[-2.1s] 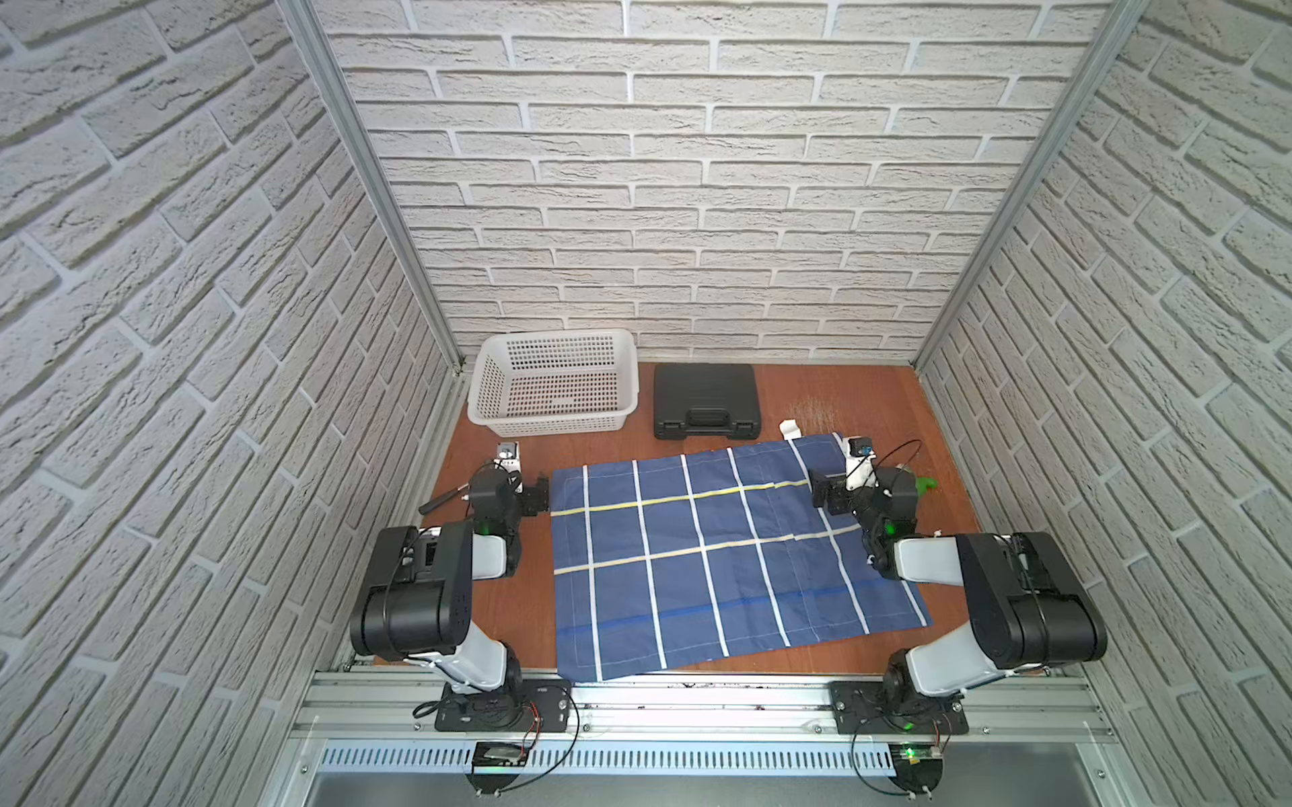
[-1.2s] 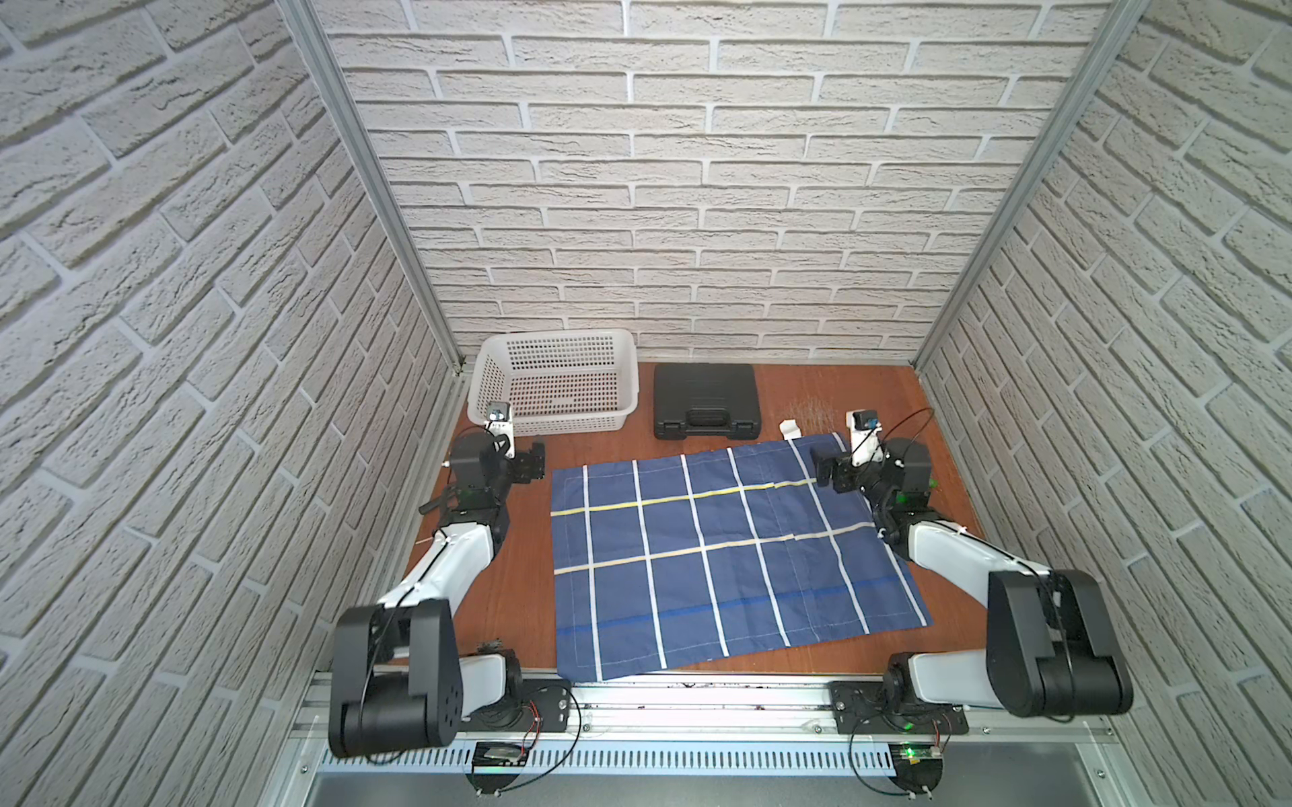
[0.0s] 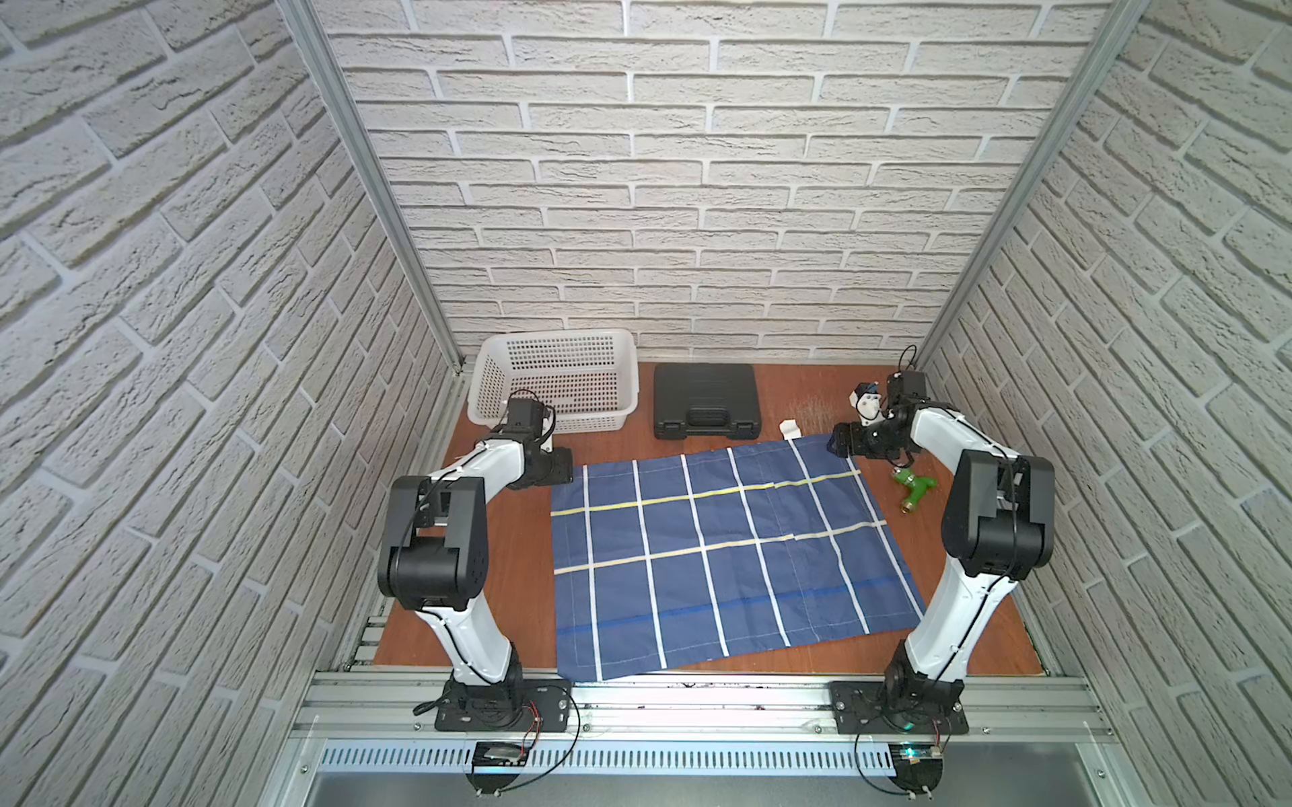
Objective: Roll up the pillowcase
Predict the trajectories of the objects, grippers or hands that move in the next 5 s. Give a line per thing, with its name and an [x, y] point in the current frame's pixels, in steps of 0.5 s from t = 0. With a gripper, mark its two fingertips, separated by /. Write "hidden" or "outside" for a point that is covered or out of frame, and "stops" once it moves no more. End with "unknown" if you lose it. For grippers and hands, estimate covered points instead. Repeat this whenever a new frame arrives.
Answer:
blue checked pillowcase: [721, 555] [721, 555] [721, 555] [721, 555] [721, 554] [721, 547] [709, 527] [697, 489] [690, 484] [693, 507] [699, 521]
robot's left gripper: [541, 475]/[571, 472] [558, 479]/[570, 477] [566, 479]/[567, 479] [567, 479]/[567, 479] [565, 473]/[566, 473] [559, 463]/[559, 463] [539, 454]/[539, 454] [529, 419]/[530, 419] [531, 411]/[531, 411] [532, 462]/[533, 462] [546, 514]/[546, 514]
robot's right gripper: [828, 448]/[862, 449] [822, 449]/[853, 450] [820, 440]/[847, 442] [823, 440]/[829, 440] [830, 439]/[830, 439] [845, 411]/[845, 411] [854, 406]/[854, 406] [848, 367]/[849, 367] [849, 378]/[850, 378] [865, 437]/[865, 437] [867, 486]/[867, 486]

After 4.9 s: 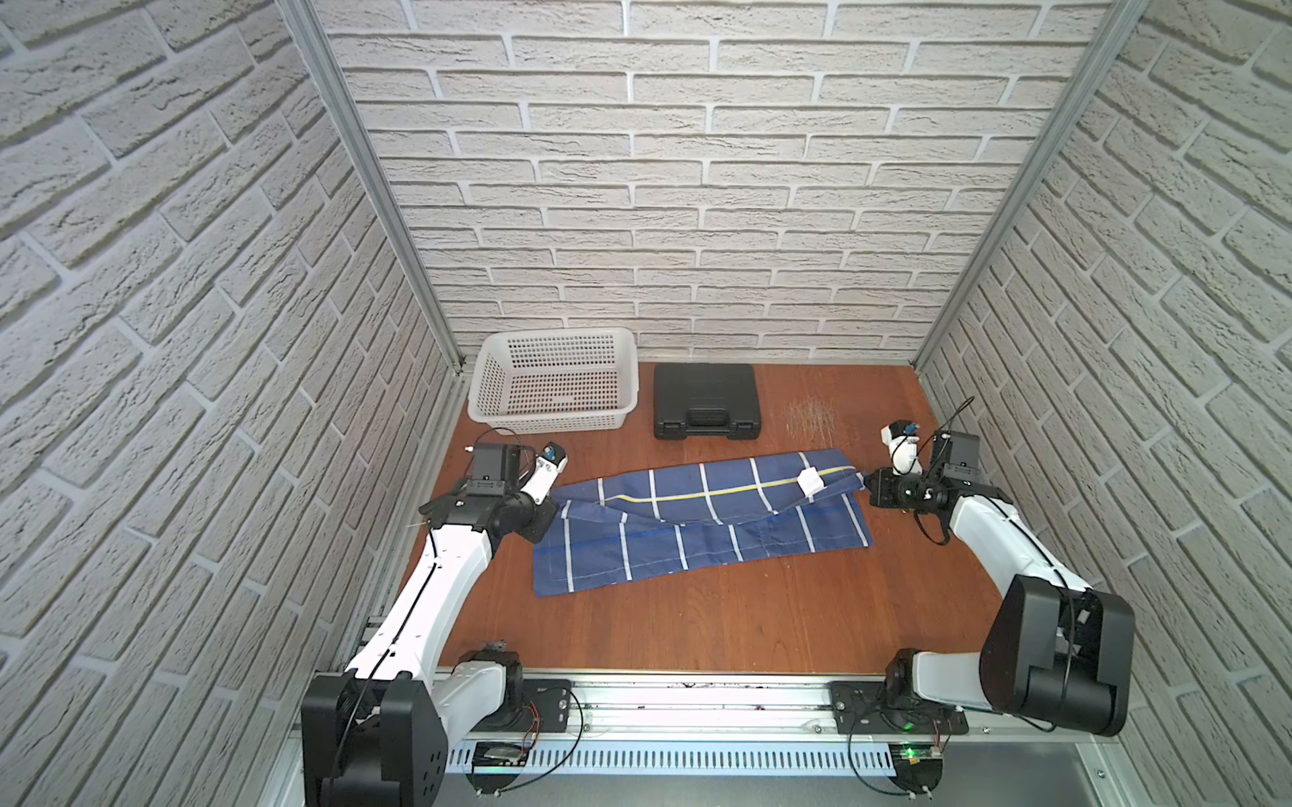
robot's left gripper: [544, 507]/[545, 507] [544, 527]/[544, 527] [544, 538]/[545, 538] [544, 540]/[546, 543] [539, 543]/[548, 554] [545, 553]/[555, 565] [549, 561]/[556, 573] [555, 570]/[555, 570] [550, 570]/[550, 570] [542, 565]/[542, 565] [539, 559]/[539, 560]
robot's right gripper: [866, 481]/[867, 481] [874, 502]/[875, 502] [869, 508]/[870, 508] [871, 508]/[885, 509] [850, 508]/[875, 515] [861, 544]/[888, 562] [860, 545]/[871, 554] [867, 543]/[868, 544] [869, 521]/[870, 522] [852, 466]/[853, 466] [837, 417]/[837, 418]

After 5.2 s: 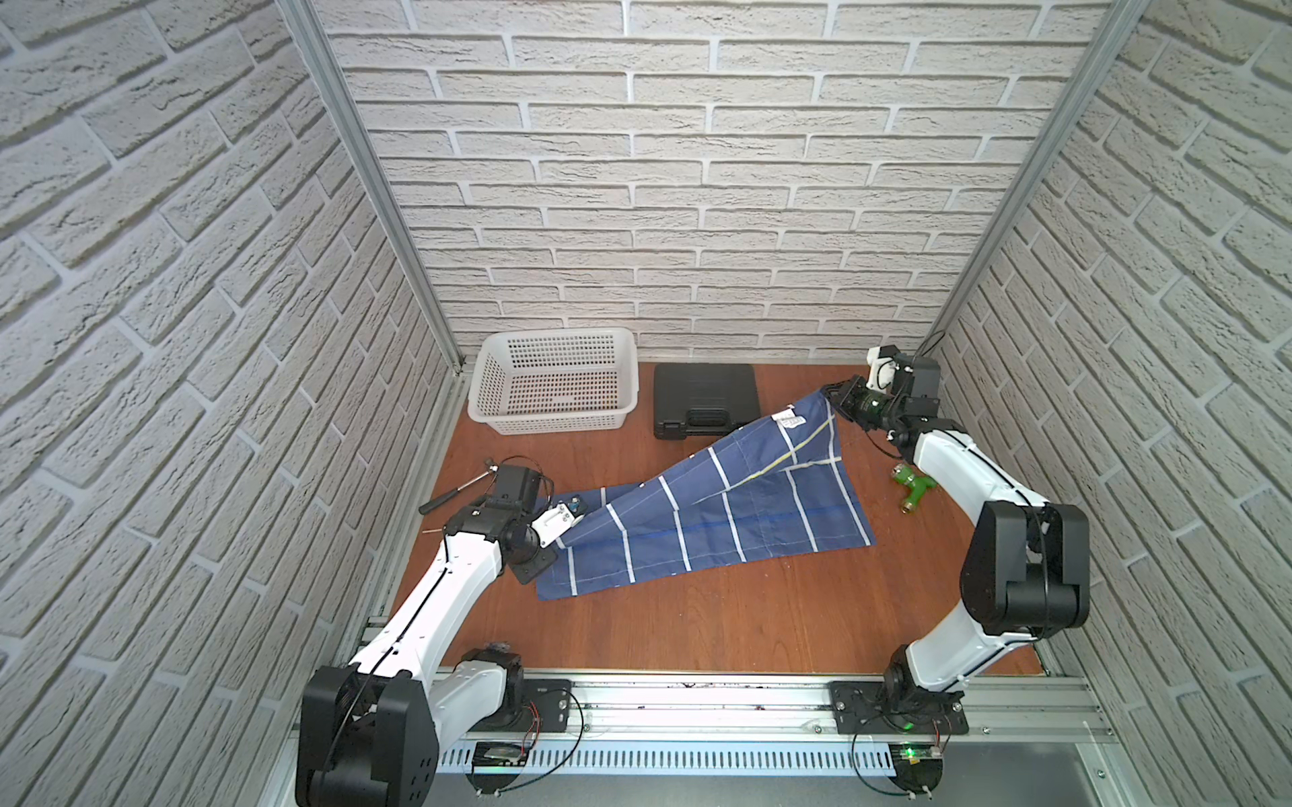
blue checked pillowcase: [719, 506] [713, 514] [700, 525] stops
robot's left gripper: [536, 552]/[536, 552] [539, 552]/[539, 552] [544, 567]/[545, 567] [546, 570]/[546, 571] [544, 576]/[544, 577] [541, 578]/[541, 579] [529, 579]/[535, 592] [550, 535]/[561, 554] [592, 549]/[601, 570] [679, 479]/[695, 509] [754, 464]/[777, 500]
robot's right gripper: [825, 388]/[826, 389] [843, 419]/[843, 420] [856, 479]/[856, 479] [857, 513]/[858, 514] [856, 534]/[861, 539] [865, 535]/[879, 548] [821, 506]/[833, 513] [824, 535]/[837, 541] [835, 491]/[861, 499] stops

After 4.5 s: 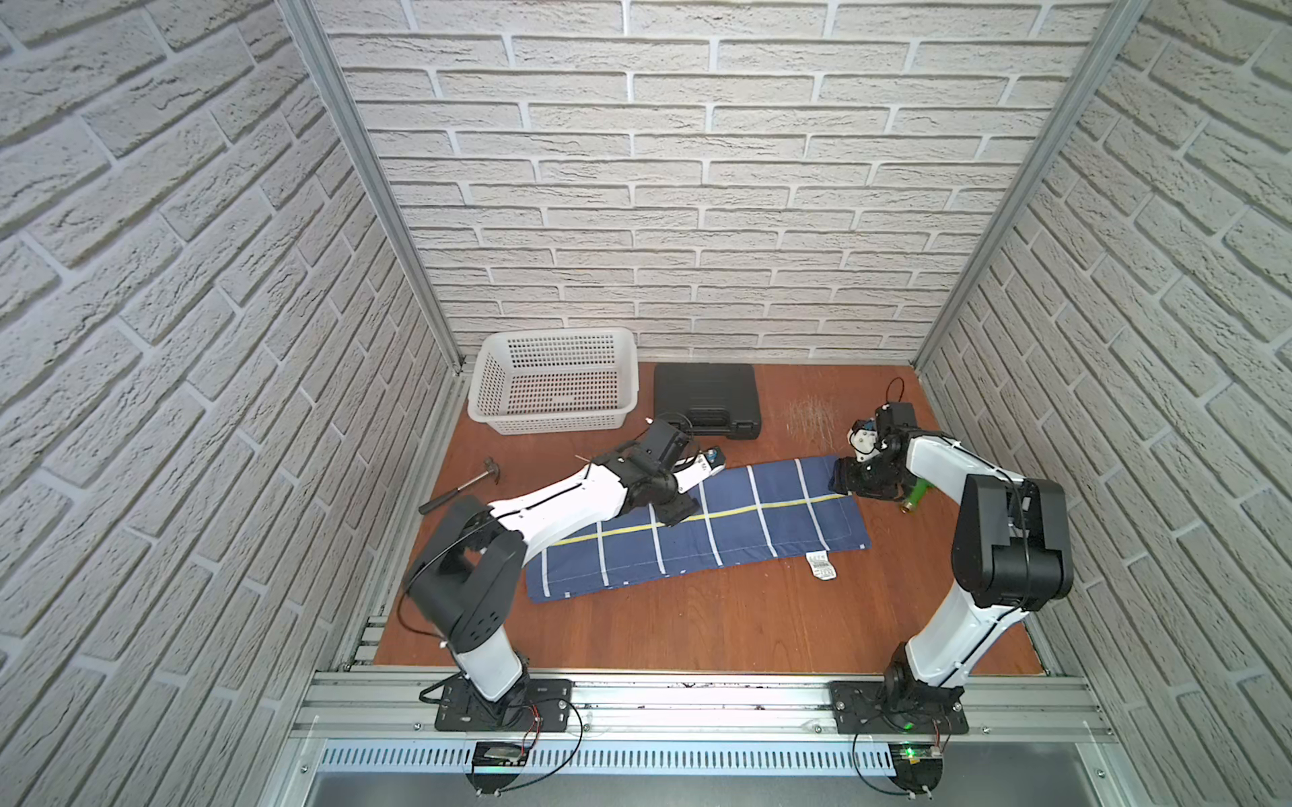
blue checked pillowcase: [697, 527] [697, 527] [697, 527] [697, 527] [697, 527] [692, 528] [683, 529] [675, 530] stops
robot's left gripper: [679, 479]/[695, 509] [753, 464]/[777, 500] [773, 477]/[794, 508] [772, 477]/[792, 508] [770, 477]/[790, 508] [769, 474]/[791, 505] [745, 465]/[770, 494] [729, 479]/[756, 507] [725, 484]/[753, 510] [727, 486]/[754, 510] [715, 495]/[743, 518]
robot's right gripper: [831, 488]/[859, 492] [832, 492]/[857, 496] [824, 488]/[843, 493] [829, 492]/[836, 494] [831, 489]/[832, 489] [815, 494]/[816, 494] [791, 497]/[796, 497] [765, 492]/[777, 493] [747, 485]/[764, 488] stops

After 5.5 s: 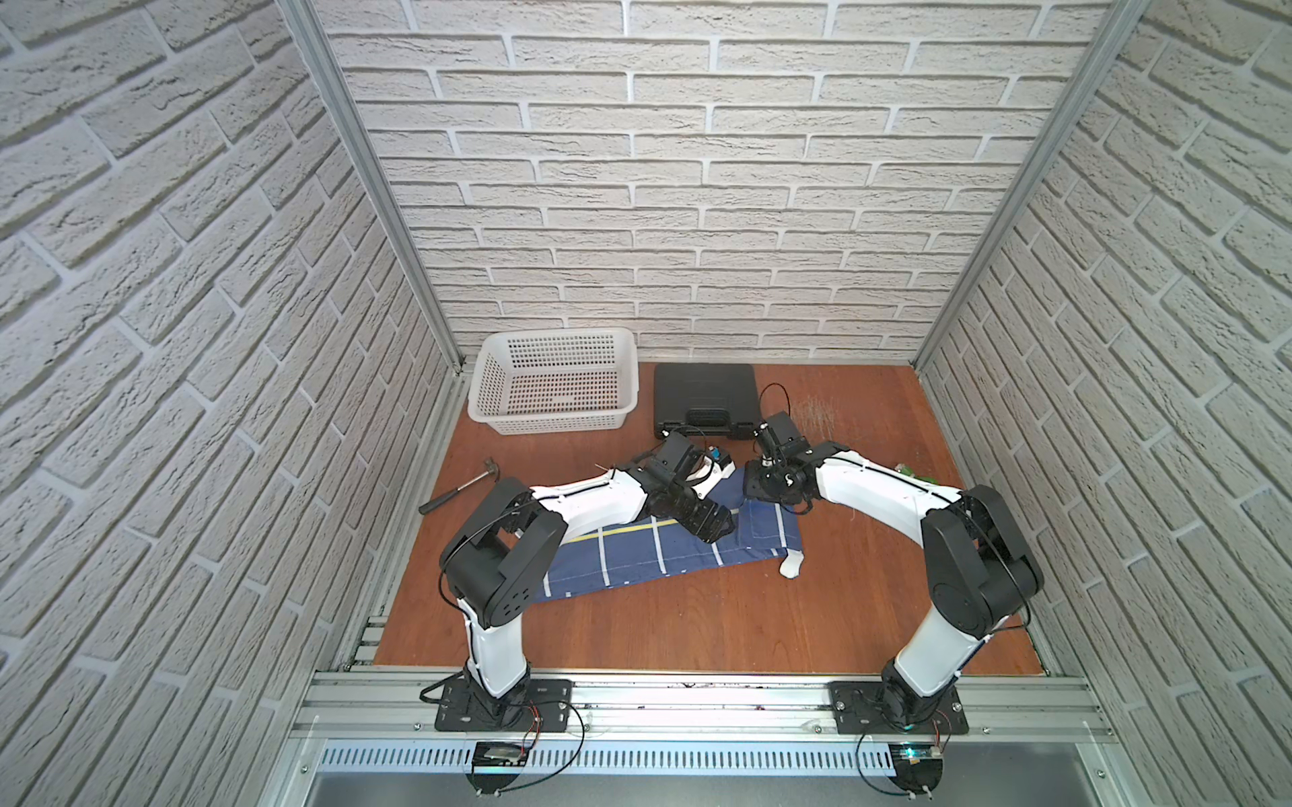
robot's left gripper: [703, 506]/[732, 528] [704, 505]/[733, 527] [712, 502]/[739, 524] [714, 505]/[740, 527] [713, 508]/[739, 529] [716, 507]/[742, 528] [715, 507]/[742, 528] [715, 506]/[743, 527] [736, 473]/[762, 489] [757, 479]/[781, 491] [748, 469]/[771, 480]
robot's right gripper: [744, 487]/[768, 491] [763, 486]/[763, 486] [804, 474]/[805, 474] [819, 470]/[820, 470] [808, 483]/[810, 483] [776, 487]/[779, 486] [763, 485]/[764, 485] [751, 495]/[762, 495] [781, 481]/[795, 482] [790, 532]/[797, 534] [783, 531]/[794, 535]

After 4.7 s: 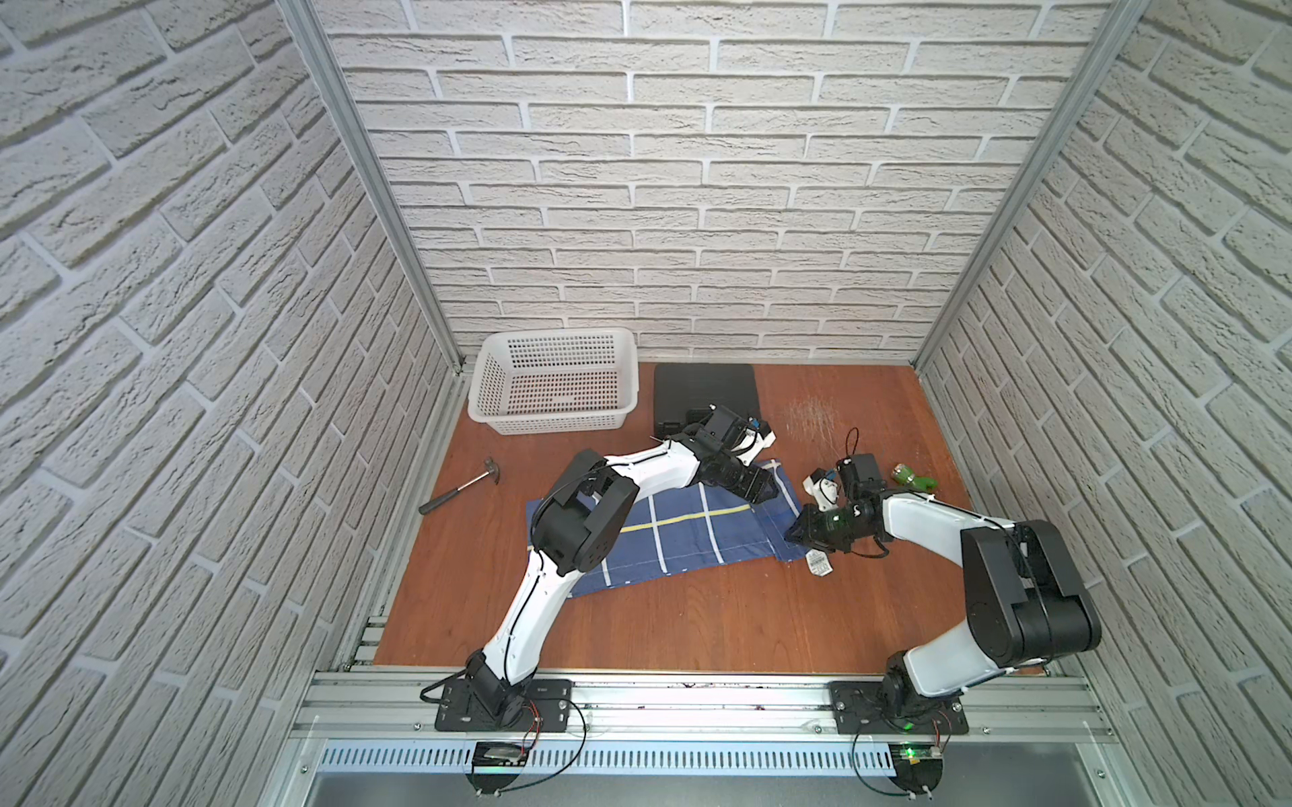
robot's left gripper: [755, 482]/[777, 493] [745, 466]/[768, 476] [726, 466]/[750, 477] [700, 502]/[726, 513] [704, 508]/[730, 520] [704, 516]/[729, 529] [706, 516]/[731, 529] [749, 477]/[774, 490] stops
robot's right gripper: [786, 537]/[793, 540] [779, 518]/[794, 520] [760, 526]/[778, 522] [747, 508]/[759, 504] [751, 500]/[752, 499] [744, 498]/[745, 497] [739, 496]/[754, 496] [790, 484]/[794, 485] [790, 512]/[792, 513] [795, 521]/[798, 522] [795, 487]/[813, 491]

